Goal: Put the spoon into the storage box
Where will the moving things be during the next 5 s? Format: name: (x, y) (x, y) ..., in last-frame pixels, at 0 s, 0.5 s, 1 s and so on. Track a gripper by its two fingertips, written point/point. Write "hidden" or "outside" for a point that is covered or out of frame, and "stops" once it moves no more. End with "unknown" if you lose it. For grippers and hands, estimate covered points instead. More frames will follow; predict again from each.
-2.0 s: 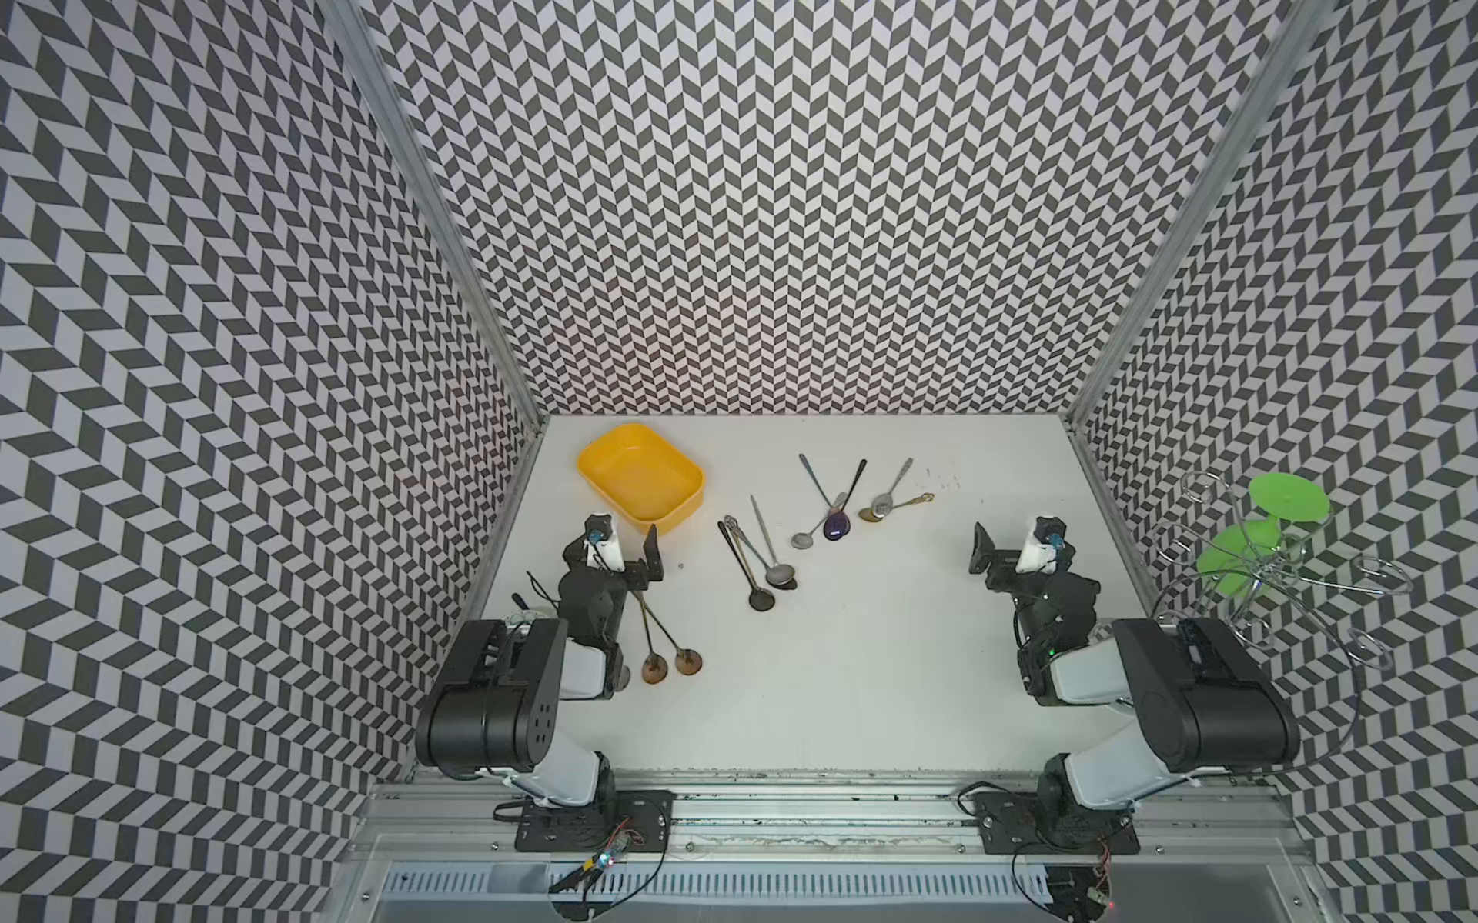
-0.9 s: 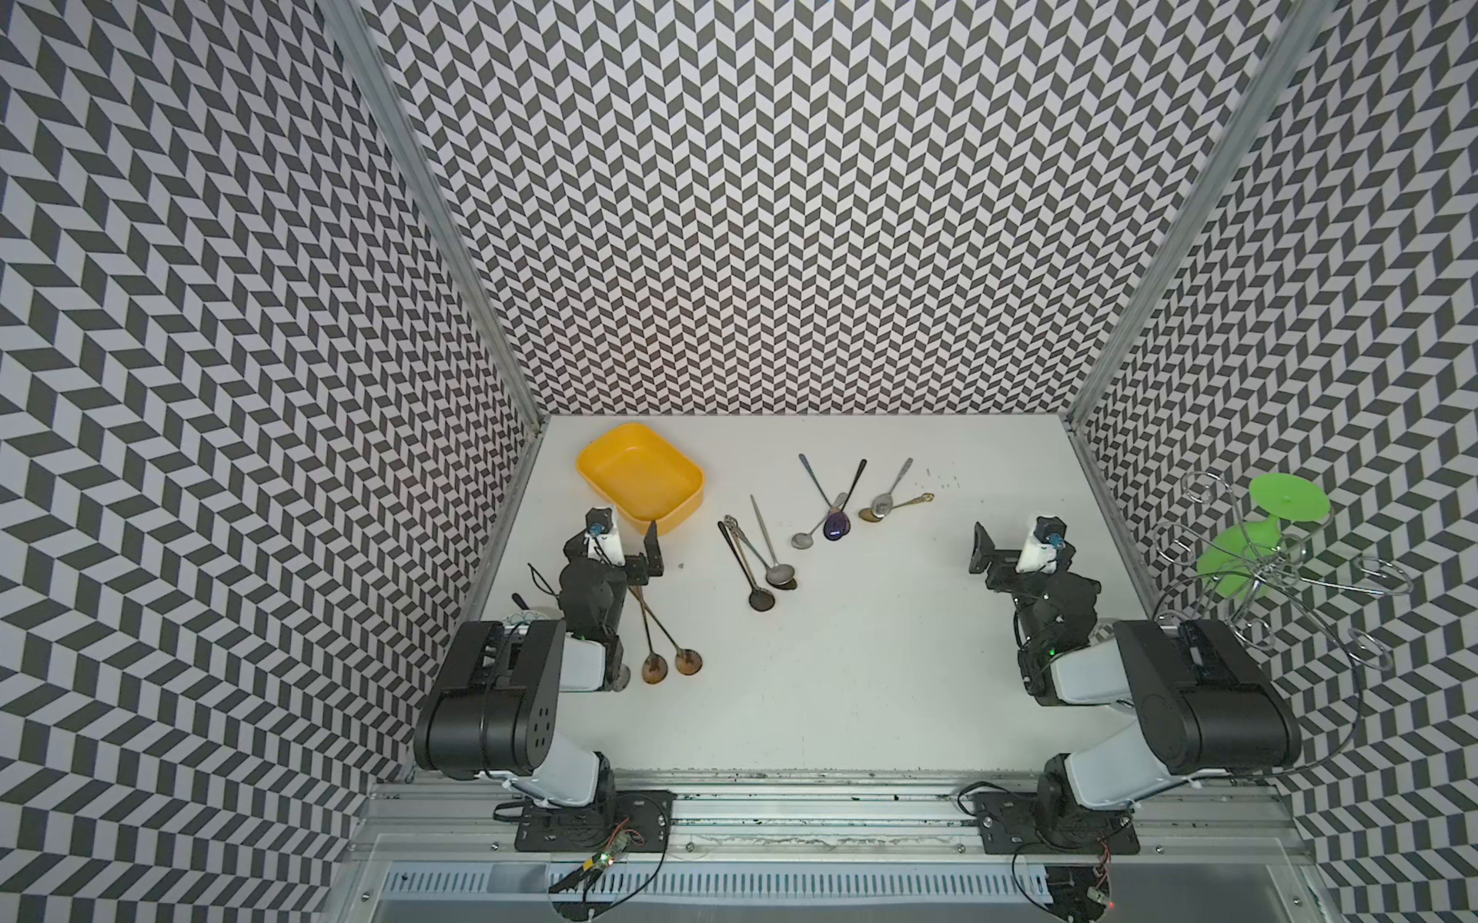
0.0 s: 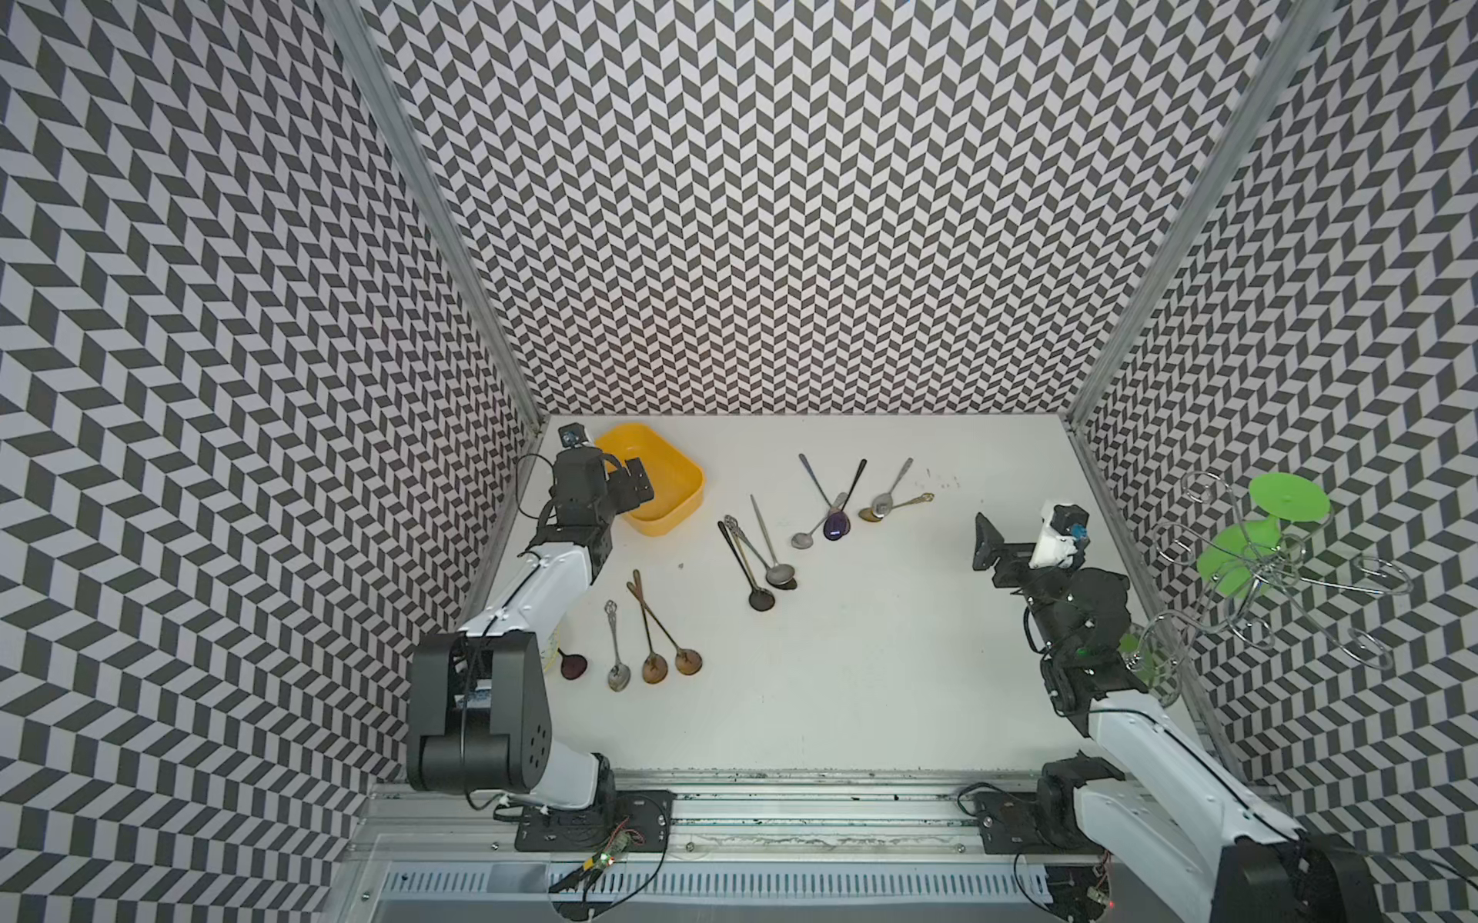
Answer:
yellow storage box: (640, 475) (640, 475) (640, 475) (661, 477) (658, 452) (723, 478) (762, 494) (777, 497) (792, 501) (815, 533) (837, 566)
robot's left gripper: (582, 484)/(635, 466) (587, 501)/(636, 480) (605, 504)/(637, 490) (623, 498)/(626, 497) (617, 474)/(620, 473) (676, 491)/(679, 491) (717, 502)/(719, 502) (735, 500)/(738, 500) (741, 501)/(744, 501) (730, 496)/(766, 502) (675, 481)/(727, 485)
robot's right gripper: (976, 516)/(1037, 514) (975, 527)/(1037, 527) (977, 528)/(1038, 528) (976, 529)/(1038, 530) (977, 525)/(1033, 535) (909, 493)/(960, 491) (820, 490)/(869, 490) (804, 515)/(851, 525) (826, 533)/(843, 538) (841, 540)/(845, 541) (880, 584)/(884, 584)

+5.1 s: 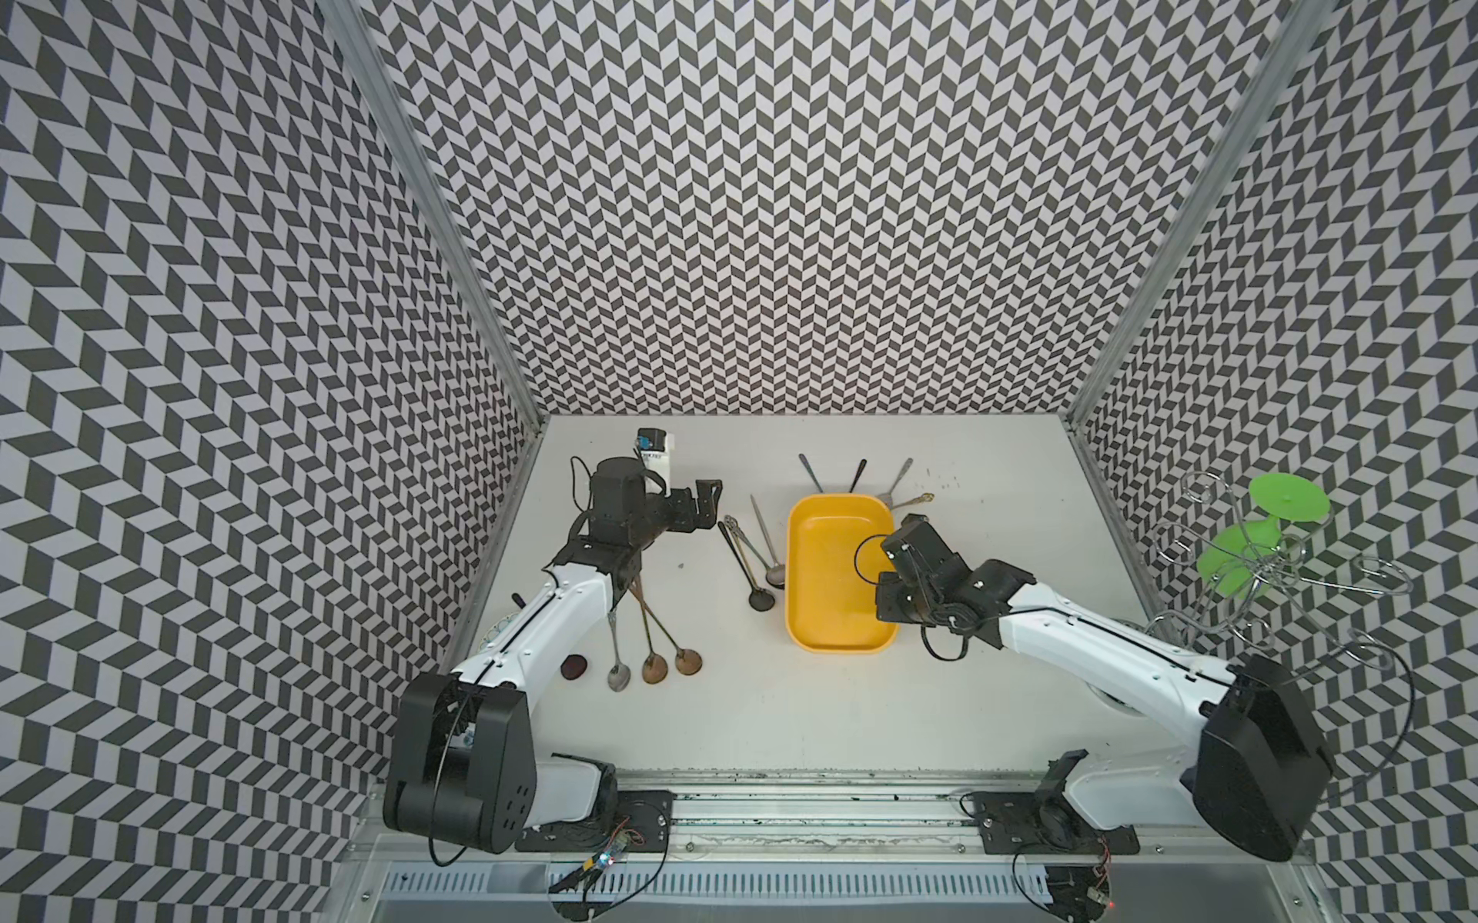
yellow storage box: (841, 570) (857, 632) (831, 618) (820, 610) (838, 625) stops
robot's left gripper: (668, 481)/(720, 484) (651, 480)/(703, 481) (651, 480)/(704, 481) (654, 482)/(704, 483) (688, 532)/(728, 533) (719, 530)/(750, 531) (737, 518)/(763, 521) (741, 519)/(760, 522) (746, 519)/(762, 522) (751, 518)/(761, 520) (760, 521)/(766, 523)
robot's right gripper: (886, 596)/(890, 596) (905, 653)/(909, 653) (875, 637)/(879, 637) (866, 629)/(870, 629) (878, 633)/(894, 633) (895, 582)/(920, 583) (953, 533)/(994, 533) (963, 557)/(1021, 551) (989, 545)/(1055, 540) (997, 553)/(1069, 546) (995, 551)/(1067, 545)

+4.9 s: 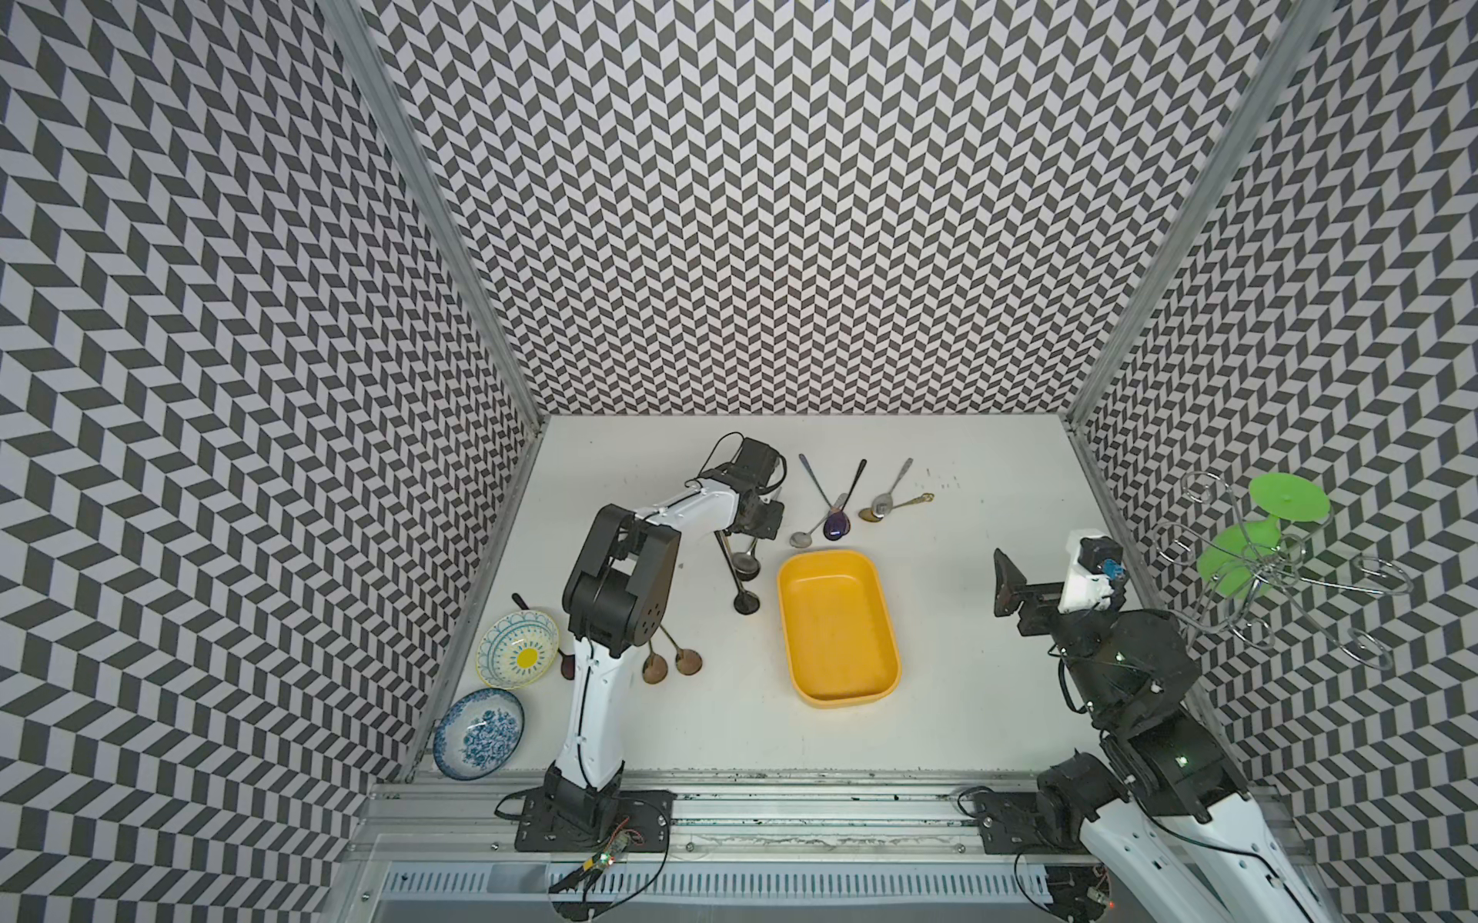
large silver spoon: (751, 540) (753, 535) (769, 547) (782, 572) (790, 599) (804, 631) (818, 638) (832, 644) stops
robot's left gripper: (760, 521)/(767, 523) (761, 517)/(764, 518) (778, 508)/(781, 508) (788, 549)/(791, 548) (802, 579)/(805, 577) (807, 612)/(810, 609) (810, 597)/(814, 593) (811, 588)/(825, 572) (785, 517)/(811, 507) (694, 497)/(731, 488) (643, 495)/(686, 482)
robot's right gripper: (995, 552)/(1067, 545) (995, 551)/(1067, 545) (995, 551)/(1067, 545) (995, 551)/(1067, 545) (995, 551)/(1067, 544) (996, 551)/(1068, 545) (995, 553)/(1067, 546) (992, 553)/(1064, 545) (936, 541)/(989, 534) (889, 578)/(931, 577) (867, 609)/(885, 609)

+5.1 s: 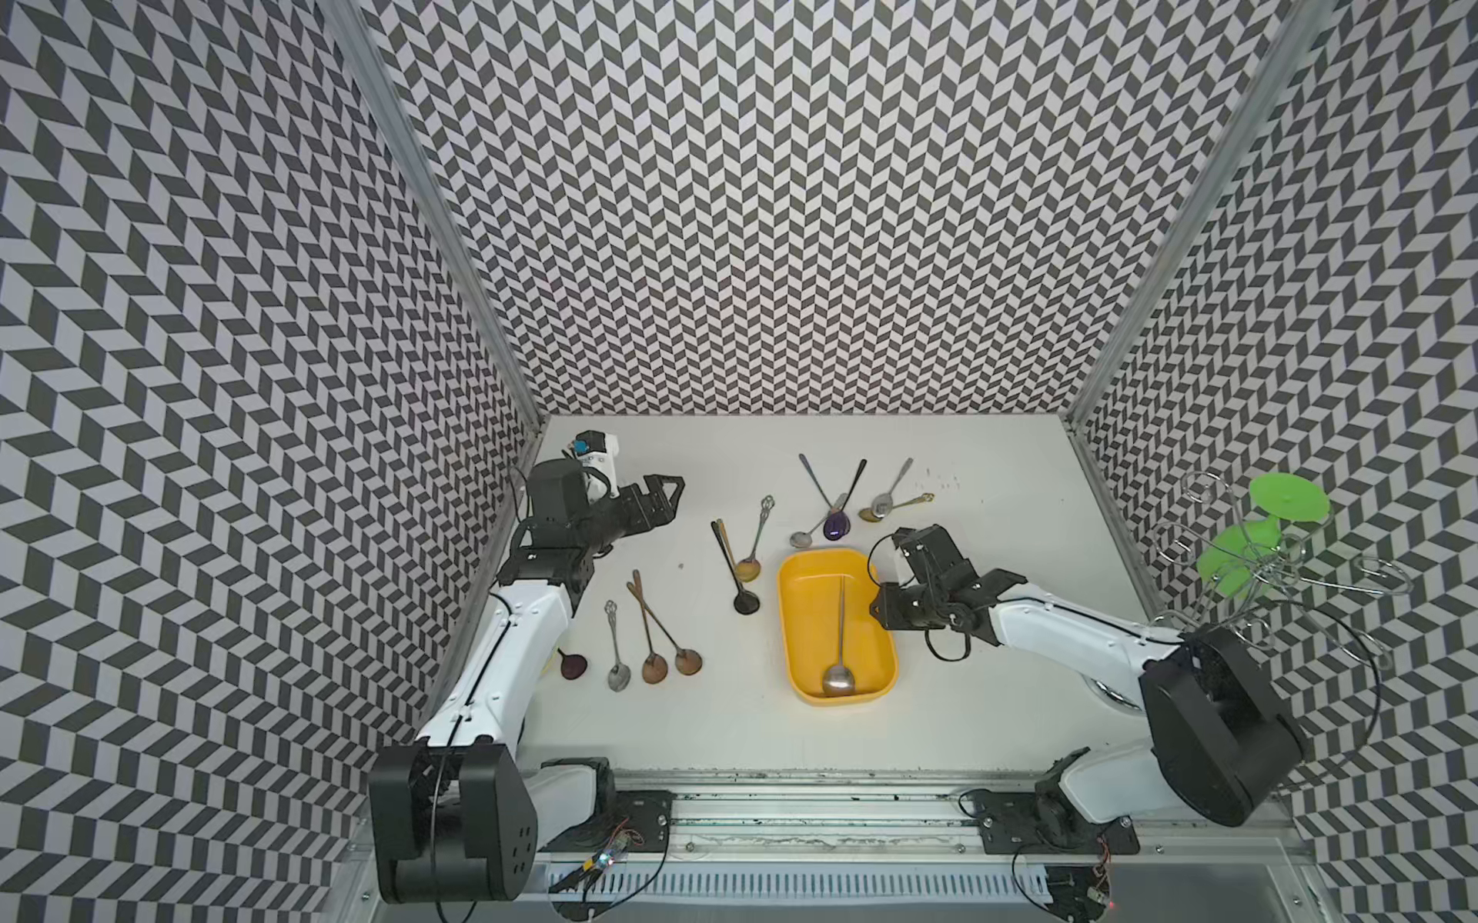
dark purple spoon with black handle: (843, 508) (843, 508) (843, 508) (843, 508) (843, 507) (843, 506) (848, 503) (876, 499) (888, 489) (882, 502) (863, 561)
iridescent spoon with blue handle: (822, 494) (822, 494) (822, 494) (822, 494) (822, 494) (822, 494) (828, 494) (853, 492) stops
small gold spoon: (891, 508) (891, 508) (891, 508) hidden (891, 508) (891, 508) (891, 508) (915, 506) (923, 505) hidden (924, 505)
robot's right gripper: (869, 611)/(881, 611) (859, 586)/(863, 587) (849, 576)/(863, 577) (840, 491)/(862, 493) (831, 488)/(851, 492) (832, 496)/(852, 500) (840, 503)/(844, 504) (876, 496)/(878, 496) (888, 486)/(890, 486) (879, 495)/(881, 495) (855, 555)/(857, 555)

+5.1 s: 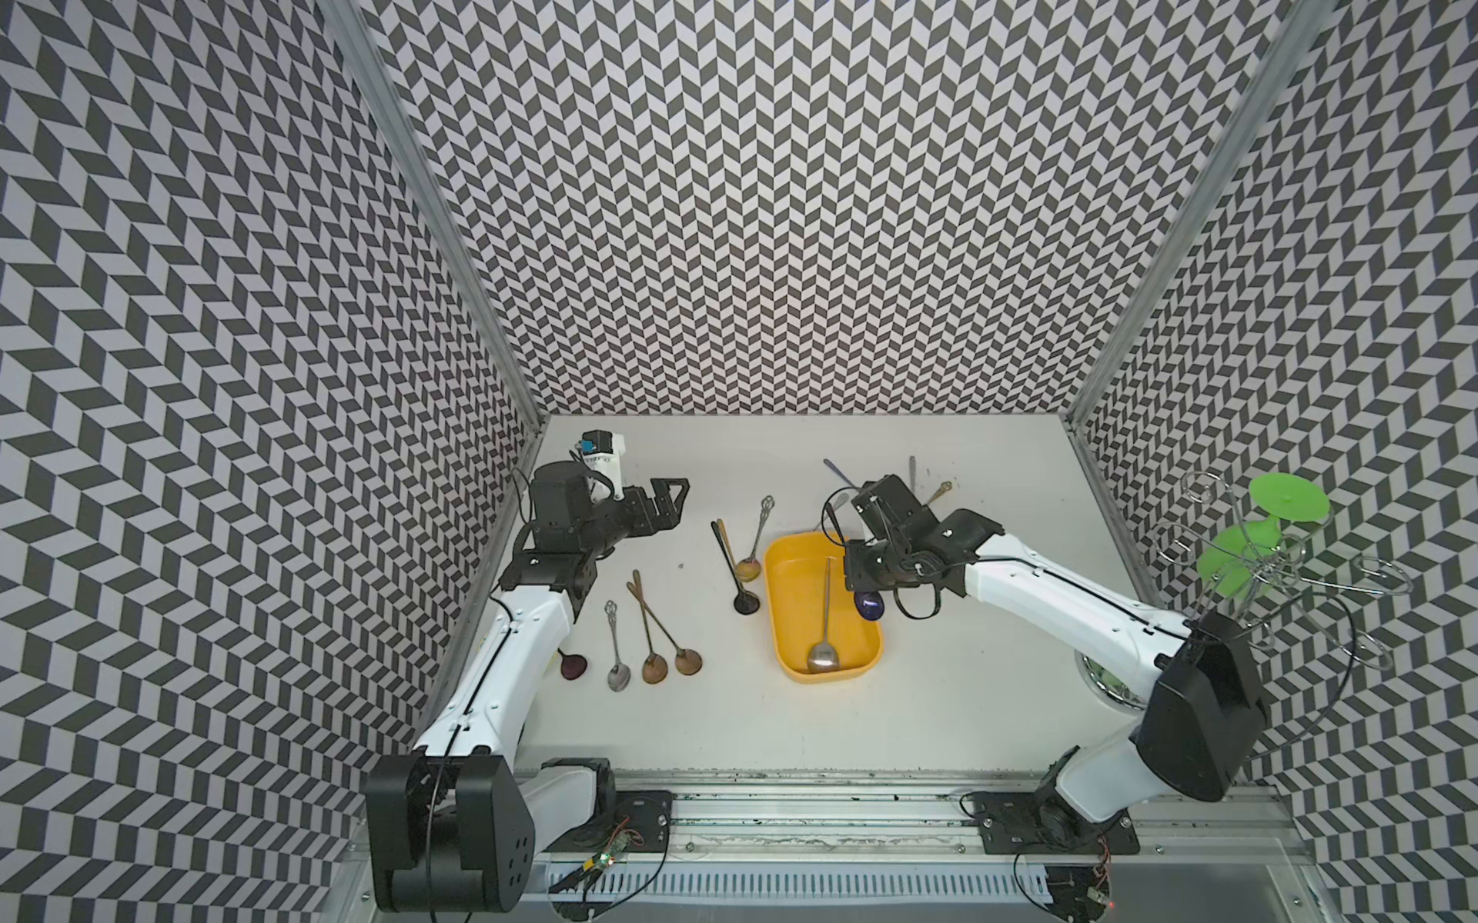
dark purple spoon with black handle: (859, 575) (854, 598) (848, 610) (821, 623) stops
small silver spoon: (815, 526) (815, 526) (815, 526) (815, 526) (815, 526) (815, 526) (815, 526) (821, 524) (841, 509) (834, 489) (834, 489)
robot's left gripper: (638, 490)/(686, 483) (666, 493)/(711, 510) (724, 539)/(751, 588) (732, 557)/(752, 612) stops
robot's right gripper: (852, 570)/(854, 570) (846, 600)/(847, 600) (842, 611)/(843, 611) (828, 607)/(844, 608) (830, 528)/(854, 532) (817, 507)/(844, 510) (818, 514)/(846, 517) (831, 499)/(844, 500) (853, 483)/(854, 483) (873, 476)/(885, 475) (820, 459)/(849, 458)

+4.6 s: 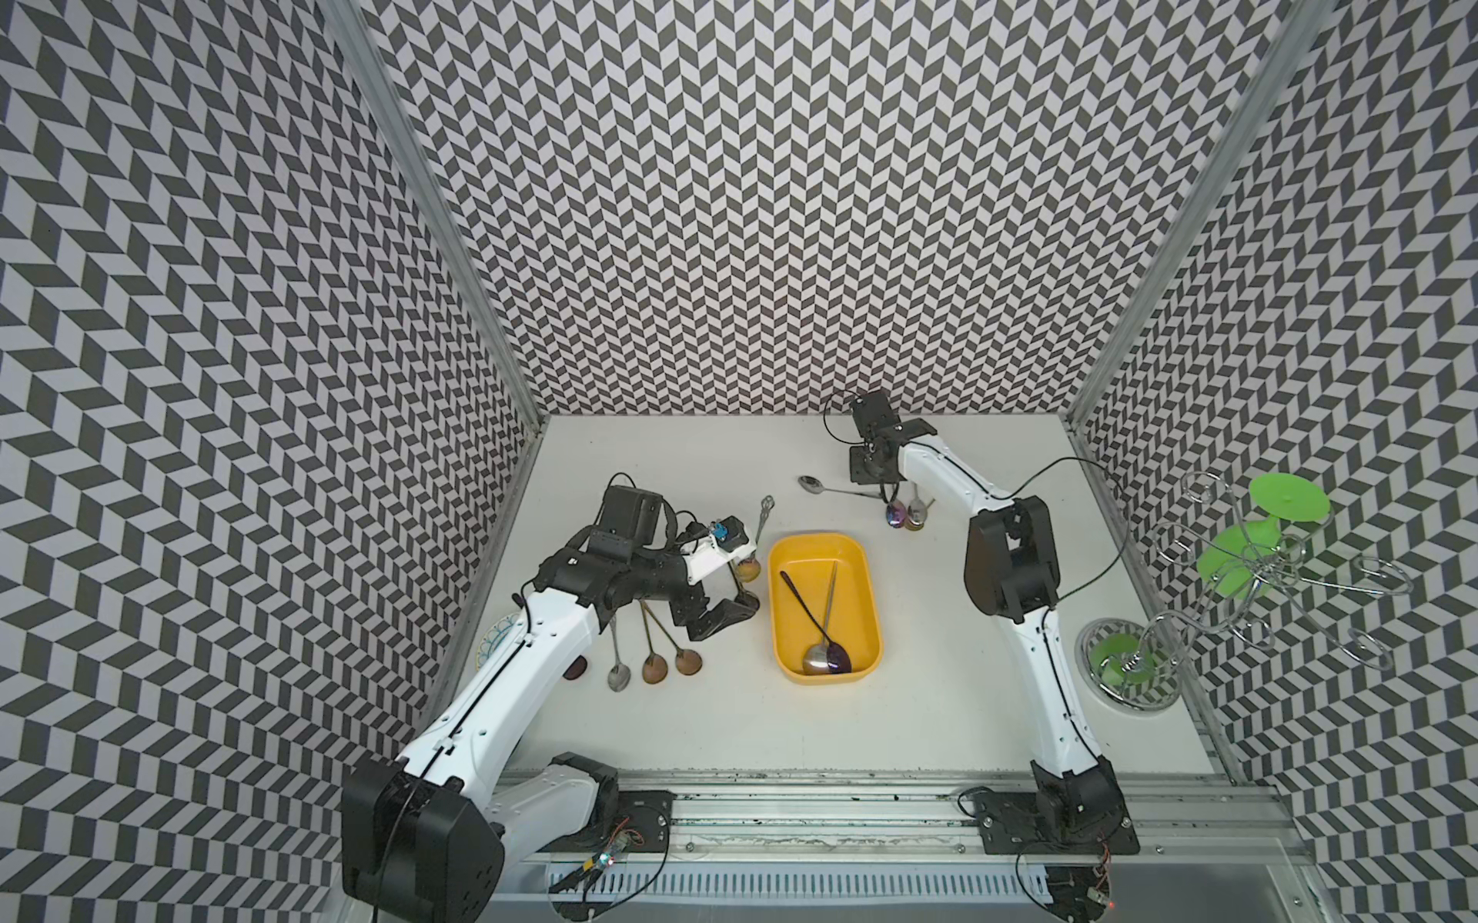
small silver spoon: (834, 489) (834, 489) hidden hidden hidden hidden hidden (820, 551) (814, 585) (798, 605) (790, 605)
robot's left gripper: (733, 555)/(752, 612) (733, 555)/(752, 612) (730, 548)/(752, 604) (729, 547)/(751, 602) (726, 545)/(748, 600) (715, 536)/(742, 587) (705, 526)/(739, 568) (699, 526)/(737, 557) stops
robot's right gripper: (863, 471)/(879, 470) (808, 463)/(837, 459) (785, 483)/(817, 471) (803, 478)/(813, 474) (810, 474)/(812, 473) (794, 435)/(796, 434) (804, 470)/(805, 468) (778, 590)/(777, 587) (796, 636)/(795, 633) (803, 660)/(785, 619) (819, 618)/(814, 562)

